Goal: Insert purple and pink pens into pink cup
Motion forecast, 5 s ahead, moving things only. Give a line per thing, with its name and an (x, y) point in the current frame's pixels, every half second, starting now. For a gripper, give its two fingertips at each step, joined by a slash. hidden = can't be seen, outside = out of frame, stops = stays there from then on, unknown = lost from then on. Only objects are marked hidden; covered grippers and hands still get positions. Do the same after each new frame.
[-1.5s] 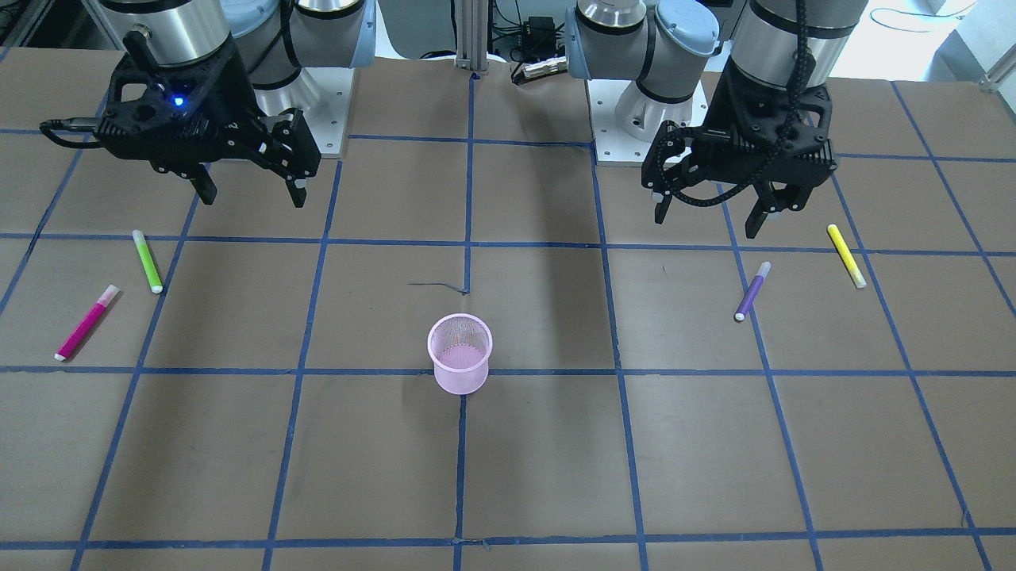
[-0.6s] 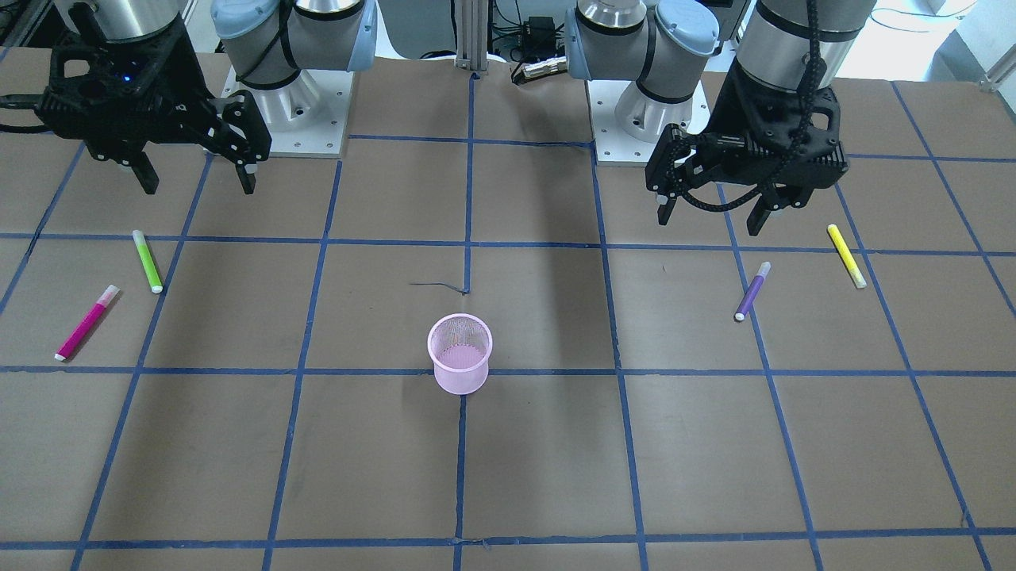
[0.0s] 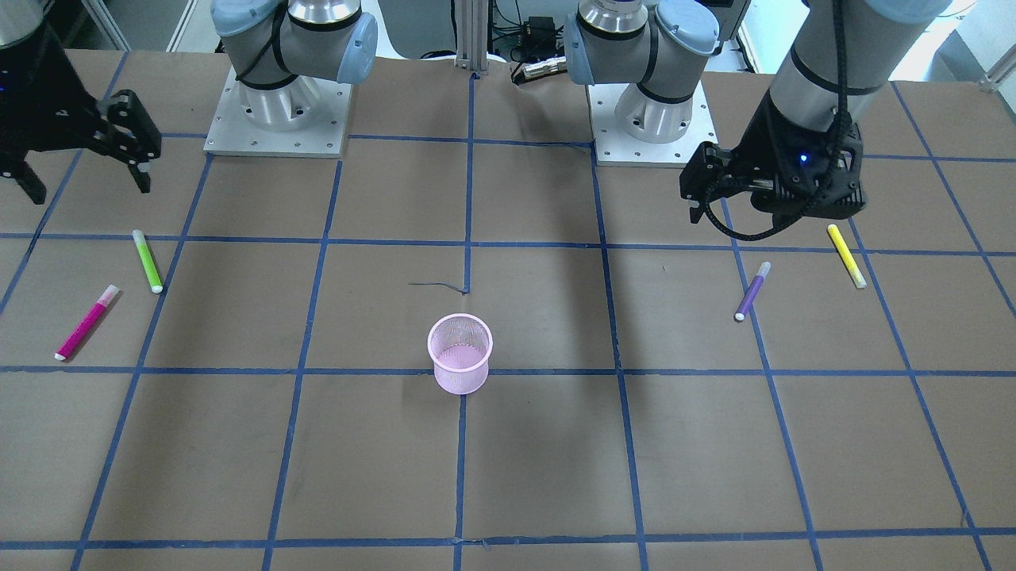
pink pen: (87, 322) (87, 322) (87, 322) (87, 322) (87, 322) (87, 322) (87, 322) (84, 320) (77, 315) (116, 303) (173, 287)
robot's left gripper: (769, 226)/(694, 218) (798, 256)/(735, 246) (795, 287)/(738, 273) (777, 305)/(726, 288) (769, 313)/(720, 294) (766, 317)/(718, 297) (763, 317)/(729, 300) (759, 312)/(751, 308) (769, 320)/(761, 316) (772, 328)/(763, 323) (779, 338)/(770, 333)
robot's right gripper: (144, 190)/(47, 199) (7, 169)/outside outside (5, 279)/(13, 322) (32, 315)/(55, 349) (48, 316)/(75, 348) (61, 319)/(85, 347) (64, 323)/(81, 343) (63, 329)/(68, 336) (5, 309)/(8, 318) (34, 266)/(33, 278)

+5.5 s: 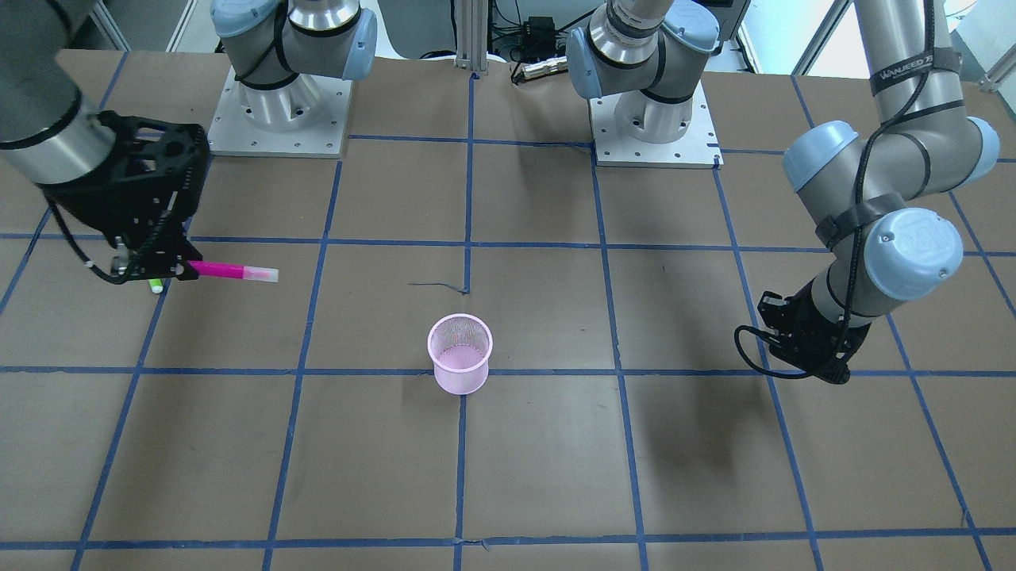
pink pen: (232, 271) (308, 284) (384, 297) (416, 302) (432, 309) (449, 331) (466, 352) stops
purple pen: hidden hidden hidden (759, 333) (752, 335) (752, 334) (752, 333) (704, 345) (612, 349) (512, 350) (481, 345)
robot's left gripper: (785, 342)/(776, 337) (773, 347)/(763, 342) (759, 351)/(749, 345) (754, 352)/(744, 347) (741, 356)/(731, 350) (740, 357)/(730, 351) (741, 355)/(731, 349) (701, 368)/(690, 362) (589, 375)/(577, 370) (497, 376)/(485, 371) (469, 364)/(458, 359)
robot's right gripper: (197, 263)/(194, 276) (323, 273)/(321, 285) (378, 289)/(376, 301) (398, 288)/(397, 299) (414, 294)/(414, 305) (419, 298)/(417, 312) (418, 281)/(411, 332) (308, 254)/(269, 310) (225, 201)/(145, 234) (244, 205)/(159, 199) (245, 214)/(159, 207)

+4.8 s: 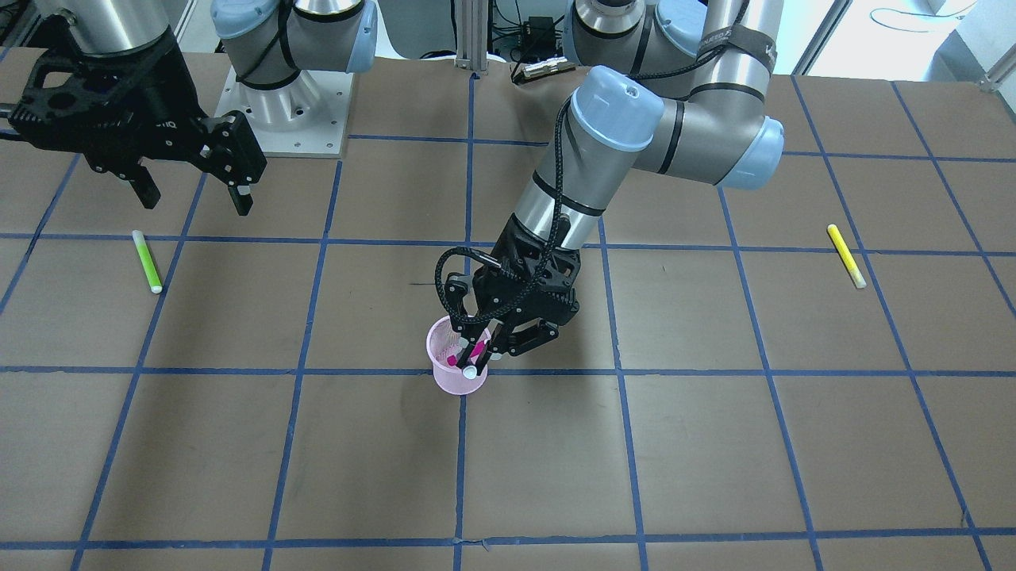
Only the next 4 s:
purple pen: (483, 346) (478, 342) (474, 339) (457, 353) (451, 358) stops
robot's left gripper: (472, 370)/(461, 365) (462, 355)/(451, 351) (465, 356)/(454, 352) (479, 364)/(448, 353) (532, 363)/(461, 341) (650, 293)/(572, 274) (716, 219)/(639, 206) (737, 232)/(657, 223) (742, 231)/(662, 222)

